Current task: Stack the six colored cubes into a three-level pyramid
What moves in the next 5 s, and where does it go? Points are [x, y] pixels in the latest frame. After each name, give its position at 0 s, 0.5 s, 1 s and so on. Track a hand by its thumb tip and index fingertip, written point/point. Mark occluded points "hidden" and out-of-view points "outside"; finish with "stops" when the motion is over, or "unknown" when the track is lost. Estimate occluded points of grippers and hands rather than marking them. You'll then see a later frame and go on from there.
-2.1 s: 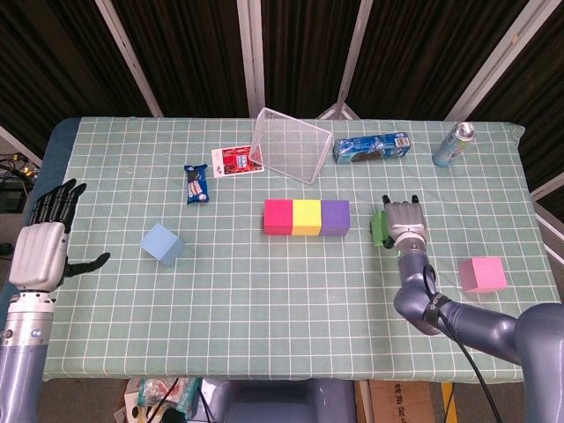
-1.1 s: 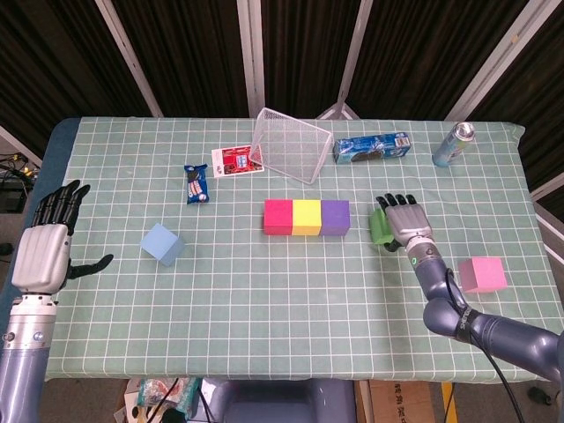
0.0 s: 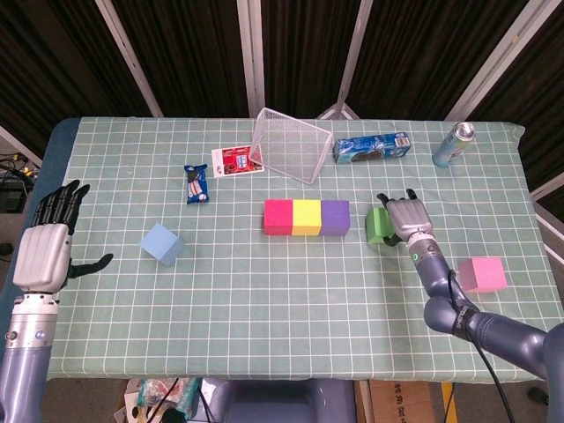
green cube: [381, 226] [372, 221] [367, 219] [366, 219] [368, 216] [368, 201] [342, 199] [328, 205] stops
right robot hand: [384, 239]/[379, 196] [376, 235]/[368, 191] [370, 233]/[362, 190] [368, 232]/[360, 189] [370, 229]/[362, 185] [369, 216]/[361, 170] [344, 214]/[335, 166] [327, 221]/[322, 171] [321, 221]/[319, 172] stops

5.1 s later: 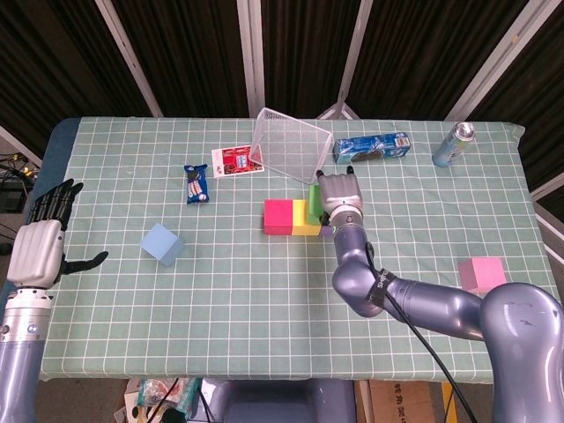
right robot hand: [321, 219]/[318, 171] [323, 218]/[320, 170] [325, 219]/[321, 171] [326, 220]/[322, 172] [326, 221]/[321, 173] [326, 223]/[320, 174] [325, 221]/[320, 173] [326, 225]/[321, 175] [327, 226]/[322, 177] [351, 226]/[348, 172] [406, 235]/[414, 177]

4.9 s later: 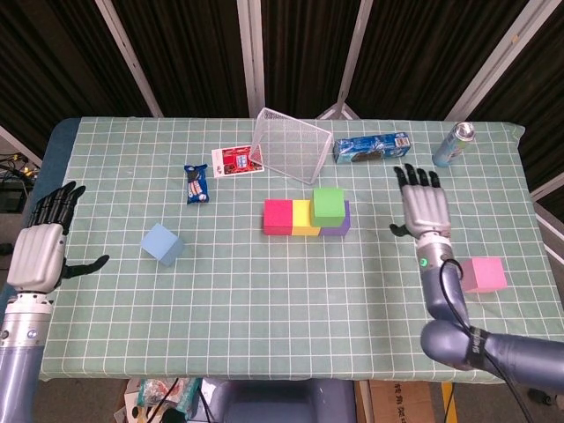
light blue cube: [162, 244] [162, 244] [162, 244] [162, 244] [162, 244] [163, 251] [166, 247] [185, 230] [192, 224] stops
left robot hand: [108, 256]/[85, 186] [120, 265]/[105, 198] [121, 267]/[130, 205] [135, 261]/[158, 207] [150, 265]/[175, 215] [156, 267]/[176, 214] [163, 263]/[171, 208] [185, 246]/[180, 192] [193, 238]/[185, 188] [186, 240]/[183, 187] [186, 238]/[192, 185]
right robot hand: [390, 226]/[395, 167] [440, 257]/[458, 200] [442, 264]/[463, 209] [442, 263]/[464, 209] [440, 263]/[462, 209] [439, 263]/[462, 209] [436, 263]/[459, 210] [437, 263]/[460, 209] [438, 263]/[461, 210] [436, 263]/[459, 210] [433, 264]/[456, 210]

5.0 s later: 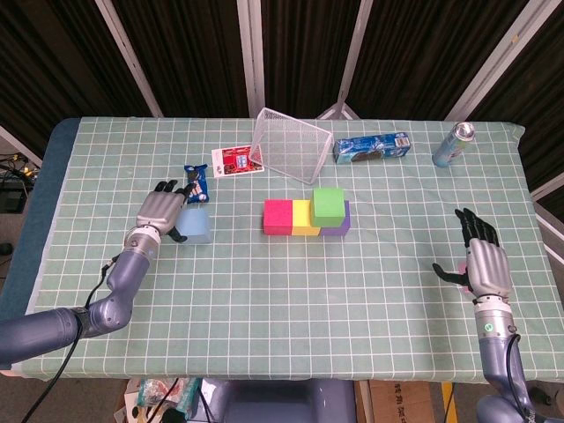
light blue cube: [193, 226] [193, 226] [194, 228] [196, 226] [220, 208] [260, 199] [285, 204] [300, 207] stops
left robot hand: [186, 238]/[193, 185] [186, 240]/[195, 185] [192, 243]/[201, 190] [196, 238]/[201, 187] [219, 220]/[231, 166] [260, 211]/[272, 156] [287, 217]/[302, 163] [300, 219]/[316, 165] stops

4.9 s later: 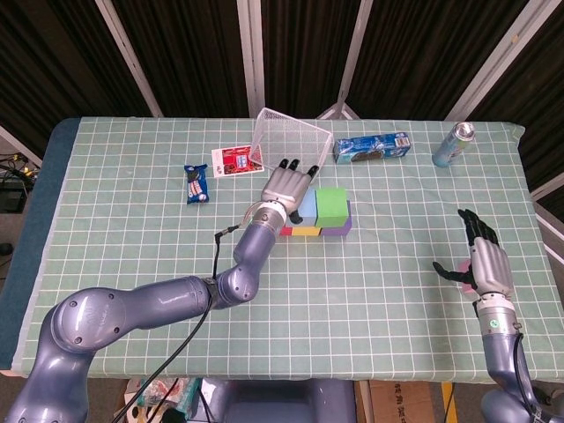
left robot hand: [301, 219]/[317, 167] [301, 219]/[317, 167] [298, 220]/[315, 165] [278, 214]/[296, 157] [269, 208]/[285, 154] [275, 207]/[290, 156] [281, 207]/[296, 160] stops

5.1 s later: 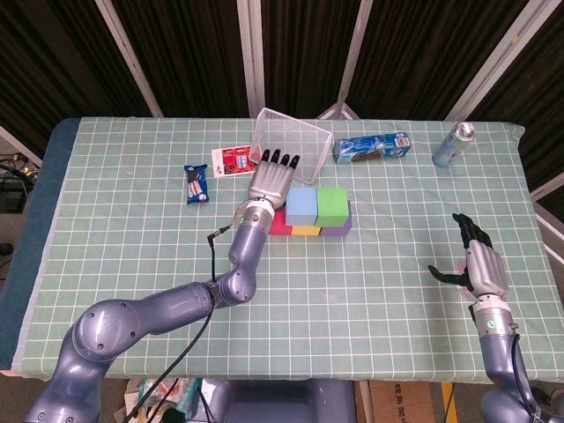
pink cube: [482, 274] [482, 274] [482, 274] [482, 274] [482, 274] [482, 274] [482, 274] [482, 274] [482, 274] [478, 274] [465, 245]
left robot hand: [285, 204]/[299, 156] [285, 204]/[298, 156] [277, 204]/[289, 154] [238, 219]/[244, 155] [163, 247]/[152, 177] [128, 278]/[108, 207] [125, 280]/[106, 209] [126, 278]/[107, 208] [123, 276]/[105, 207] stops
right robot hand: [429, 266]/[453, 214] [428, 266]/[452, 215] [426, 267]/[449, 214] [429, 269]/[450, 214] [440, 276]/[457, 219] [456, 293]/[465, 236] [457, 293]/[459, 238] [468, 294]/[467, 240] [483, 294]/[482, 242] [478, 290]/[479, 247] [465, 263]/[465, 216]

